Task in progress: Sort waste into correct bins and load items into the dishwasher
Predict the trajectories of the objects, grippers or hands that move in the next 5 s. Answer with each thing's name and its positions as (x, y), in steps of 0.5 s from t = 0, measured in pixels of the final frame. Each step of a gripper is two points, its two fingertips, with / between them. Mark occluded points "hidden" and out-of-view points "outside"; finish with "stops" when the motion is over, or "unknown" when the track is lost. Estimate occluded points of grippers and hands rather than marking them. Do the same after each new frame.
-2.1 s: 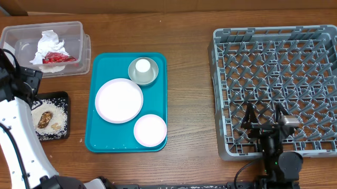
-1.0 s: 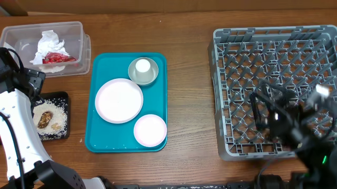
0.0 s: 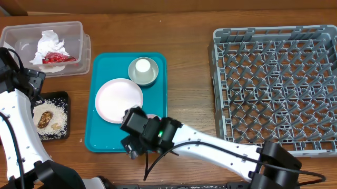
small pink bowl: (150, 130) (150, 130) (150, 130) (148, 129) (145, 128) hidden (274, 54) (276, 55) (269, 56) (272, 58) (278, 65)
robot's right gripper: (129, 146)/(151, 130) (121, 146)/(142, 129) (131, 145)/(145, 133) (137, 139)/(139, 137) (133, 132)/(134, 132) (213, 51)/(213, 51) (283, 44)/(283, 44) (284, 45)/(284, 45) (278, 48)/(278, 48) (279, 49)/(279, 51) (302, 58)/(304, 64)

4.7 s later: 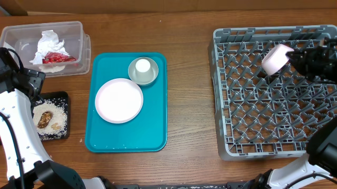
small pink bowl: (276, 59) (279, 68) (280, 75) stops
pink plate: (119, 101) (119, 101) (119, 101) (119, 101) (119, 101) (121, 106) (123, 114) (171, 77) (231, 28) (242, 37) (241, 48)
robot's right gripper: (287, 55)/(287, 57) (311, 56)/(316, 66) (220, 44)/(236, 50) (138, 89)/(165, 85) (136, 105)/(155, 105) (140, 111)/(146, 111) (147, 114)/(147, 114) (186, 68)/(186, 68) (260, 42)/(260, 42) (265, 50)/(266, 51) (247, 55)/(254, 58)

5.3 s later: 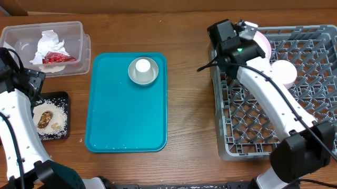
pink plate: (248, 51) (244, 50) (242, 55) (243, 59) (243, 60) (242, 60) (240, 58) (241, 56) (241, 56) (236, 54) (233, 51)
robot's right gripper: (234, 52)/(246, 55) (235, 48)/(235, 48) (222, 60)/(222, 60) (224, 64)/(224, 64) (231, 44)/(231, 44) (223, 63)/(223, 63) (222, 65)/(222, 65) (232, 37)/(232, 37) (286, 45)/(286, 45) (255, 51)/(255, 51) (237, 40)/(239, 41)

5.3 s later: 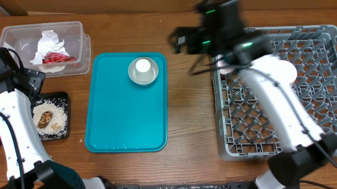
white cup: (143, 69) (143, 69) hidden hidden hidden hidden hidden (325, 67) (324, 78) stops
robot's right gripper: (165, 42)/(190, 40) (133, 63)/(156, 57) (130, 79)/(152, 72) (132, 72)/(151, 67) (136, 72)/(151, 68) (178, 19)/(197, 20) (320, 22)/(336, 34) (330, 55)/outside (320, 51)/(336, 67) (244, 13)/(260, 21) (131, 63)/(150, 56)

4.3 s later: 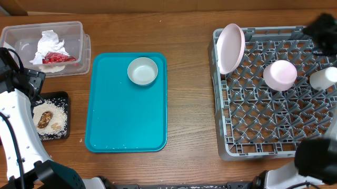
grey bowl: (143, 71) hidden hidden (142, 73) (142, 76) (147, 77) hidden hidden (267, 100) stops
robot's right gripper: (303, 26)/(316, 38) (154, 40)/(175, 36) (121, 84)/(138, 74) (128, 88)/(137, 82) (134, 90)/(140, 87) (136, 85)/(136, 85) (224, 38)/(225, 38) (308, 62)/(308, 62) (265, 84)/(265, 84) (260, 89)/(260, 89) (263, 90)/(263, 90)

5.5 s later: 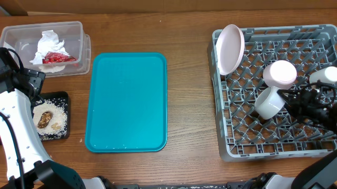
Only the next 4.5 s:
grey bowl: (270, 102) (272, 109) (274, 117) stops
robot's right gripper: (277, 93)/(277, 95) (298, 99)/(300, 105) (280, 102)/(283, 105) (270, 106)/(284, 111) (259, 117)/(282, 128) (249, 122)/(274, 127) (236, 113)/(262, 108) (226, 113)/(250, 101) (237, 109)/(263, 101) (246, 106)/(272, 105)

